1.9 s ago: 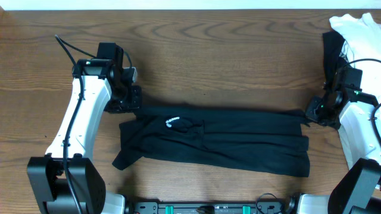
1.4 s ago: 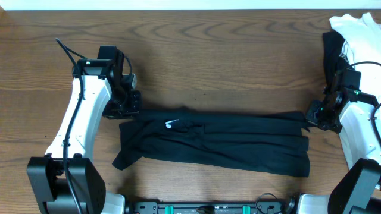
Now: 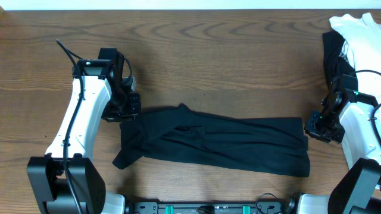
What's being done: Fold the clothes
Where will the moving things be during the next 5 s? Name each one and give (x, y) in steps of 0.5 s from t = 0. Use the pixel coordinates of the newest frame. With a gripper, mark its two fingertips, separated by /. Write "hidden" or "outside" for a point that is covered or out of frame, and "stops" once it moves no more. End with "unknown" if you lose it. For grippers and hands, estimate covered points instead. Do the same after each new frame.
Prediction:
robot's left gripper: (132, 119)/(133, 119) (136, 107)/(143, 107) (144, 102)/(159, 100) (146, 110)/(160, 109) (152, 113)/(155, 113) (150, 111)/(153, 110) (141, 118)/(152, 116) (149, 119)/(155, 118) (152, 118)/(153, 118) (146, 122)/(147, 122) (141, 138)/(150, 136)
robot's right gripper: (313, 136)/(316, 137) (309, 134)/(316, 136) (295, 141)/(301, 144) stops

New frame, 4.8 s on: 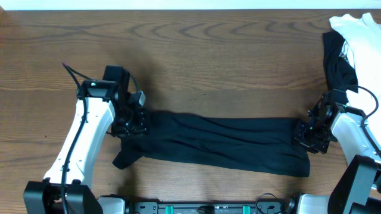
black shirt: (214, 141) (214, 141) (214, 141) (214, 141) (214, 141) (213, 141) (213, 141) (211, 140) (223, 135) (233, 133) (221, 134)
robot's left gripper: (145, 134)/(148, 133) (143, 124)/(151, 123) (160, 119)/(167, 120) (166, 139)/(173, 139) (166, 139)/(172, 139) (162, 136)/(177, 133) (162, 136)/(177, 133) (156, 133)/(172, 131) (146, 126)/(165, 126) (144, 127)/(164, 127) (144, 130)/(163, 129)
robot's right gripper: (293, 143)/(300, 146) (293, 143)/(300, 147) (293, 143)/(300, 147) (293, 143)/(300, 147) (299, 143)/(312, 151) (298, 141)/(312, 153) (292, 144)/(298, 149) (293, 146)/(293, 146) (318, 121)/(319, 121) (306, 117)/(306, 117) (273, 116)/(273, 116)

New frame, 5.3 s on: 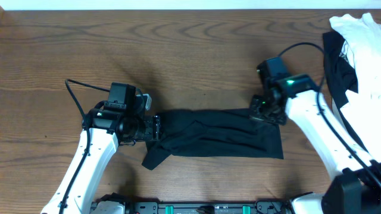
robot's left gripper: (144, 131)/(163, 130) (144, 132)/(163, 131) (144, 132)/(163, 131) (144, 132)/(163, 131) (144, 132)/(163, 131) (144, 132)/(163, 131) (144, 132)/(163, 131) (138, 126)/(159, 125) (144, 131)/(158, 129) (147, 128)/(160, 126) (150, 127)/(156, 126)
robot's right gripper: (256, 118)/(256, 118) (237, 121)/(240, 121) (215, 116)/(231, 115) (234, 123)/(249, 124) (245, 131)/(259, 133) (215, 132)/(228, 129) (206, 143)/(217, 138) (209, 141)/(221, 137) (213, 142)/(226, 137) (211, 138)/(223, 133) (212, 125)/(220, 122)

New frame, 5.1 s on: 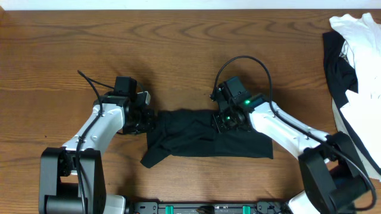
black shirt: (210, 135) (206, 132) (204, 131) (204, 131) (205, 131) (203, 130) (184, 126) (165, 119) (176, 121) (183, 122) (188, 124)
robot's left gripper: (151, 127)/(155, 127) (144, 116)/(145, 116) (135, 113)/(138, 112) (133, 127)/(151, 118) (139, 126)/(157, 118) (164, 125)/(165, 125) (142, 119)/(143, 119) (116, 103)/(117, 103) (159, 101)/(159, 101) (188, 119)/(190, 120) (213, 125)/(219, 128)
robot's right gripper: (212, 126)/(220, 123) (209, 128)/(217, 125) (209, 128)/(217, 126) (209, 128)/(217, 126) (209, 128)/(217, 126) (209, 129)/(217, 126) (212, 125)/(224, 121) (260, 111)/(276, 112) (270, 113)/(285, 115) stops

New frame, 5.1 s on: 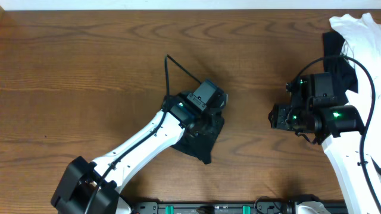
black shirt: (189, 125) (189, 125) (189, 125) (189, 125) (189, 125) (188, 124) (187, 124) (189, 124) (192, 125) (196, 127) (200, 130)
robot's left gripper: (212, 126)/(218, 129) (174, 105)/(180, 106) (169, 104)/(175, 105) (170, 111)/(175, 112) (170, 114)/(175, 115) (168, 114)/(173, 115) (168, 114)/(173, 115) (167, 115)/(172, 117) (166, 122)/(171, 123) (183, 134)/(184, 134) (169, 101)/(181, 101)
robot's right gripper: (270, 116)/(286, 118) (263, 117)/(277, 118) (254, 120)/(269, 120) (247, 124)/(261, 125) (230, 123)/(243, 123) (219, 124)/(231, 124) (219, 124)/(219, 124) (236, 119)/(239, 120) (237, 124)/(243, 125) (240, 127)/(246, 128) (244, 120)/(250, 119)

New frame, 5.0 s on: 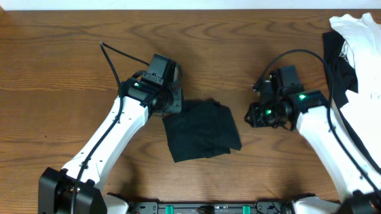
robot's left gripper: (169, 101)/(181, 101) (164, 102)/(176, 102) (166, 115)/(177, 116) (166, 135)/(174, 136) (172, 143)/(178, 143) (164, 123)/(177, 124) (170, 122)/(178, 123) (172, 126)/(181, 127) (173, 127)/(182, 128) (176, 127)/(180, 128) (178, 127)/(179, 127)
robot's right gripper: (244, 120)/(250, 119) (213, 144)/(219, 139) (210, 153)/(216, 148) (215, 137)/(222, 132) (217, 126)/(226, 122) (221, 123)/(228, 122) (216, 134)/(223, 135) (214, 138)/(220, 138) (213, 140)/(218, 140) (215, 140)/(215, 140) (221, 138)/(221, 138)

